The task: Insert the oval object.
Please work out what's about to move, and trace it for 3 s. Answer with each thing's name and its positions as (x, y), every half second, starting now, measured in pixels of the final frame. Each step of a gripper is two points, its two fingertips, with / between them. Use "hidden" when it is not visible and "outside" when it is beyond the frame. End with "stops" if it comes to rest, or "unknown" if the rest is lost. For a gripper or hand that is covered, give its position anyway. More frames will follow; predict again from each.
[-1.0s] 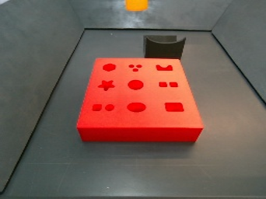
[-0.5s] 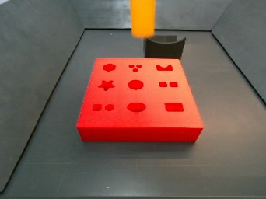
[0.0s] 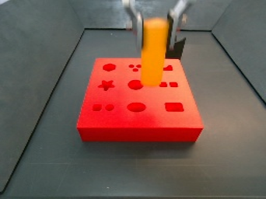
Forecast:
orange oval peg: (154, 52) (146, 67) (141, 75) (138, 80) (137, 84) (137, 87) (136, 90)
robot gripper: (139, 51)/(170, 49) (133, 65)/(161, 64) (128, 74)/(155, 72) (125, 78)/(152, 76) (125, 83)/(151, 81) (125, 87)/(150, 85) (125, 90)/(149, 88)

